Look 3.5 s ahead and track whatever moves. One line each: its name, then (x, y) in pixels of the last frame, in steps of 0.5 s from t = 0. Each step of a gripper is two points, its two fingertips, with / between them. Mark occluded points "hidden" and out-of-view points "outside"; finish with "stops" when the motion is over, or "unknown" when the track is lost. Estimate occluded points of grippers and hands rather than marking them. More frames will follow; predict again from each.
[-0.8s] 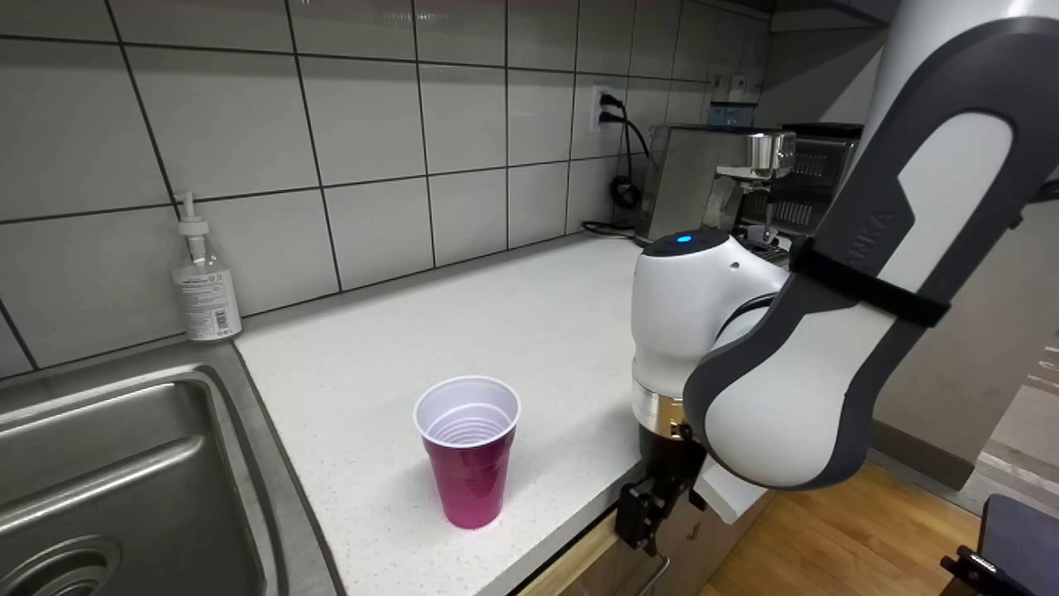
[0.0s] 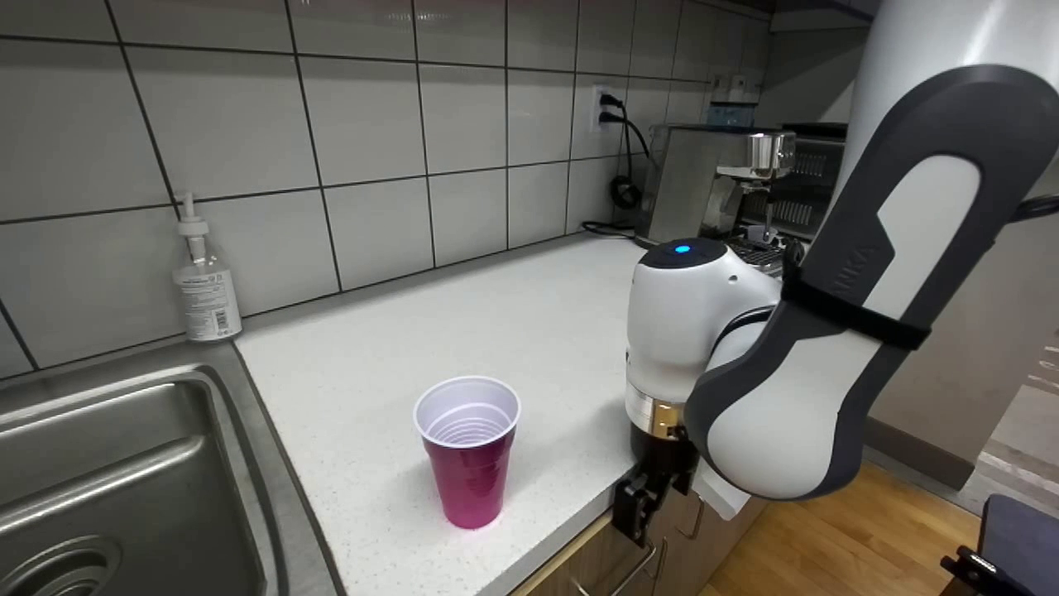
gripper: (676, 491)/(640, 540) (681, 482)/(645, 528) (713, 484)/(677, 533) (734, 482)/(696, 532) (722, 452)/(676, 495) (688, 401)/(630, 431) (654, 353)/(592, 373) (654, 354)/(591, 374)

